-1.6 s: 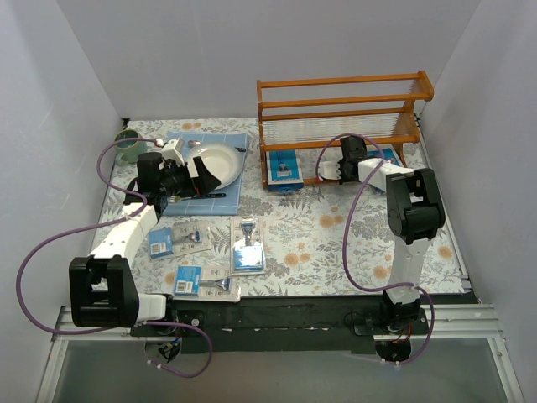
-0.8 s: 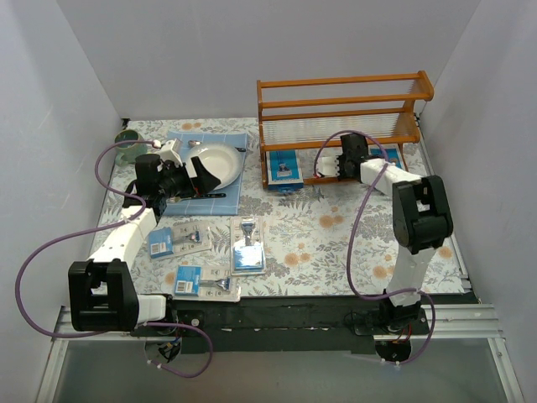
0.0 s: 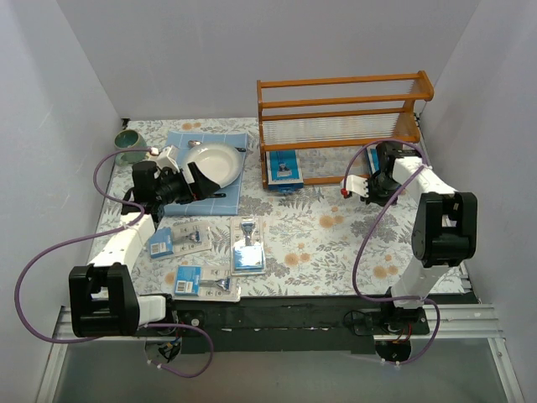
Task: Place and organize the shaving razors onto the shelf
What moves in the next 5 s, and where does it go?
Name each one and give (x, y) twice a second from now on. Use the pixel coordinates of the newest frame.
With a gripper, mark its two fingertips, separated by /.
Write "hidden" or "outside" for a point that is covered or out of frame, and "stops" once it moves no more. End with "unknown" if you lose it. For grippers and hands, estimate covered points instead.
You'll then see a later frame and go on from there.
razor blister pack with blue label: (248, 245) (248, 245) (248, 245) (248, 245) (248, 245) (248, 245) (248, 245) (253, 247) (263, 243) (270, 237) (268, 240)
robot's left gripper: (200, 190)/(219, 185) (191, 190)/(211, 184) (191, 192)/(210, 185) (191, 192)/(211, 185) (191, 192)/(210, 184) (218, 212)/(240, 210) (227, 224)/(247, 224) (248, 233)/(260, 237) (258, 239)/(264, 241) (271, 230)/(275, 233) (267, 233)/(268, 236)
robot's right gripper: (382, 206)/(382, 206) (383, 191)/(383, 191) (385, 186)/(385, 186) (386, 186)/(386, 186) (384, 191)/(384, 191) (337, 185)/(346, 165) (321, 218)/(330, 198) (313, 198)/(326, 180) (318, 202)/(332, 183) (322, 206)/(335, 187) (316, 215)/(327, 199)

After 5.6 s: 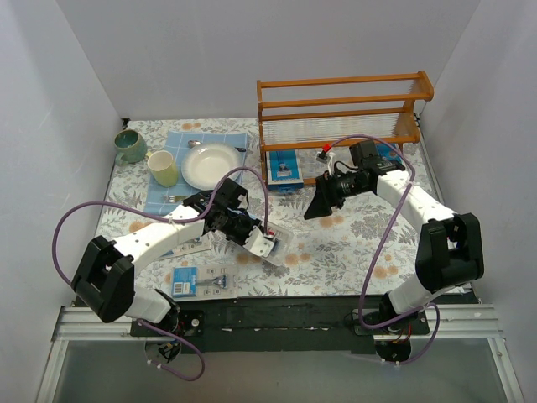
razor blister pack with blue label: (264, 238) (266, 235) (275, 227) (310, 194) (360, 159) (376, 138) (372, 132) stops
robot's left gripper: (258, 235)/(255, 240) (259, 233)/(256, 237) (265, 232)/(262, 236) (267, 180)/(270, 199) (273, 184)/(278, 205) (274, 188)/(280, 209) (273, 192)/(280, 212) (273, 187)/(281, 207) (273, 182)/(282, 204) stops
robot's right gripper: (303, 217)/(310, 210) (291, 235)/(296, 228) (291, 237)/(291, 237) (340, 206)/(340, 206) (379, 176)/(379, 176) (392, 154)/(392, 154) (386, 140)/(389, 146) (387, 139)/(398, 149) (368, 176)/(390, 155) (374, 167)/(375, 149) (377, 151)/(377, 139)

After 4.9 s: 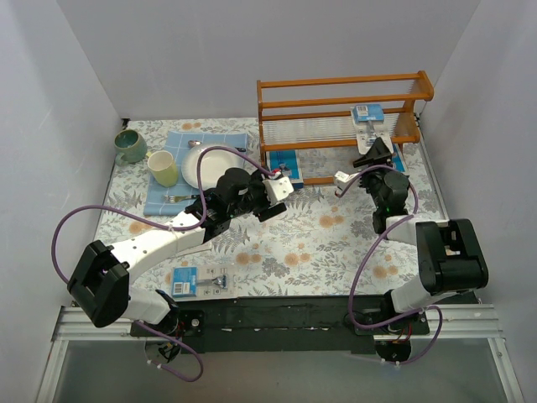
razor blister pack with blue label: (371, 129) (370, 129) (369, 127) (370, 126) (375, 125) (392, 124) stops
robot's left gripper: (271, 181)/(281, 203) (271, 180)/(281, 203) (268, 181)/(279, 203) (268, 182)/(279, 204) (268, 182)/(279, 204) (268, 183)/(280, 204) (269, 185)/(281, 206) (254, 180)/(271, 205) (186, 186)/(208, 207) (173, 227)/(185, 244) (188, 240)/(190, 245)
robot's right gripper: (377, 151)/(378, 139) (378, 153)/(379, 141) (376, 151)/(377, 140) (376, 146)/(376, 140) (381, 141)/(381, 141) (398, 142)/(398, 142) (400, 139)/(400, 139) (402, 157)/(409, 135) (375, 187)/(389, 162) (335, 218)/(348, 193) (330, 220)/(344, 197)

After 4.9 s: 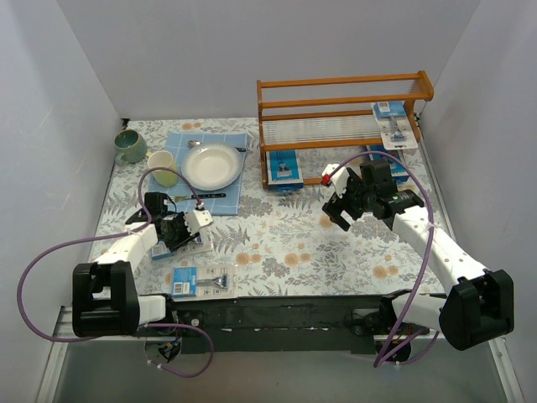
razor blister pack with blue label: (181, 240) (226, 242) (271, 243) (291, 246) (311, 230) (323, 215) (324, 212) (322, 210) (321, 208) (337, 169) (345, 149)
robot's left gripper: (185, 238)/(187, 244) (234, 240)/(232, 245) (270, 248)/(267, 252) (293, 253)/(289, 256) (283, 213)/(289, 241) (299, 244)/(307, 247) (309, 244)/(312, 243) (315, 242)/(317, 241) (309, 236)/(310, 236) (325, 195)/(326, 195) (338, 180)/(338, 179)
robot's right gripper: (331, 219)/(345, 196) (315, 227)/(329, 209) (293, 222)/(300, 218) (282, 233)/(286, 231) (316, 205)/(319, 205) (328, 195)/(330, 196) (330, 194)/(332, 195) (332, 193)/(333, 194) (341, 194)/(345, 198) (365, 190)/(377, 191) (373, 196)/(387, 196)

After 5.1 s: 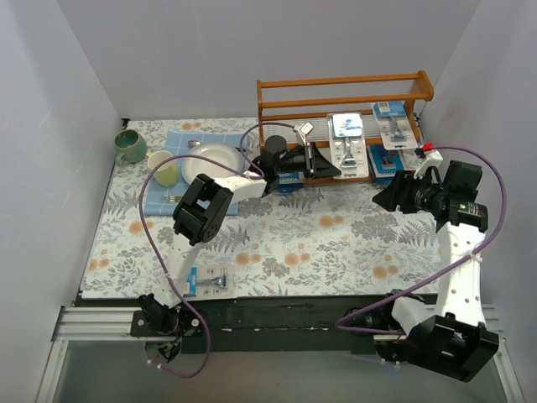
razor blister pack with blue label: (347, 145) (352, 142) (350, 143) (348, 144) (347, 144) (343, 141) (343, 133) (345, 134) (343, 136) (341, 136) (339, 128)
robot's left gripper: (341, 174)/(341, 173) (345, 168)/(346, 167) (343, 167)/(344, 166) (342, 168)/(342, 166) (340, 170)/(341, 168) (337, 169)/(339, 165) (325, 175)/(331, 161) (308, 190)/(315, 181) (300, 194)/(307, 191) (297, 195)/(303, 191) (294, 195)/(300, 190)
robot's right gripper: (374, 197)/(388, 197) (374, 194)/(389, 184) (357, 193)/(362, 181) (358, 178)/(362, 167) (352, 173)/(354, 167) (350, 165)/(350, 165) (352, 148)/(352, 148) (352, 149)/(352, 149) (350, 161)/(350, 161) (347, 157)/(347, 157) (344, 148)/(344, 148)

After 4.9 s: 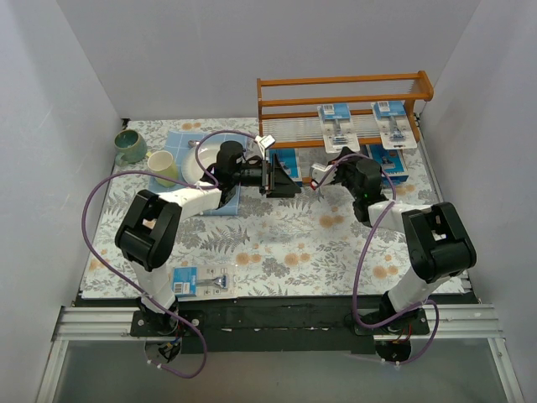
razor blister pack with blue label: (204, 282) (204, 282) (204, 282) (204, 282) (204, 282) (204, 282) (204, 281) (207, 276) (241, 261) (267, 260) (274, 262)
robot's left gripper: (294, 195)/(301, 190) (294, 192)/(300, 187) (294, 194)/(300, 188) (294, 193)/(300, 187) (289, 191)/(295, 185) (249, 203)/(261, 209) (208, 256)/(210, 274) (207, 272)/(206, 280) (242, 255)/(240, 258) (270, 259)/(267, 261) (274, 260)/(271, 262)
robot's right gripper: (344, 148)/(344, 148) (347, 147)/(347, 147) (349, 147)/(349, 147) (346, 147)/(346, 147) (345, 156)/(349, 141) (335, 195)/(346, 169) (320, 224)/(332, 198) (325, 224)/(338, 198) (328, 225)/(343, 201) (300, 223)/(314, 214) (273, 241)/(283, 236)

